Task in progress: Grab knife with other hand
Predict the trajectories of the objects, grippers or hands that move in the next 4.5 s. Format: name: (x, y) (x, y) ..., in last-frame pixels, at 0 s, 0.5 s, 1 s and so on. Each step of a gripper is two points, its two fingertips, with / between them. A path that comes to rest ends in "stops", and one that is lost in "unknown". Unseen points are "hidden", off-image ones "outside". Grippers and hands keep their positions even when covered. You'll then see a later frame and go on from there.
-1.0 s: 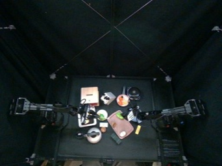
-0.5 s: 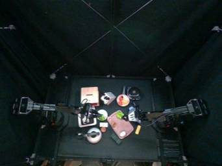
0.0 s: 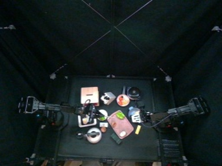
small knife with black handle: (108, 116) (111, 118) (113, 119) (114, 119) stops
left gripper: (105, 116)/(105, 115) (108, 118)/(109, 117) (110, 118)/(110, 117) (111, 119)/(111, 118) (111, 120)/(112, 119) (111, 120)/(111, 118) (109, 122)/(111, 116) stops
right gripper: (131, 119)/(131, 117) (125, 118)/(124, 116) (121, 123)/(122, 118) (118, 126)/(120, 120) (119, 123)/(119, 121) stops

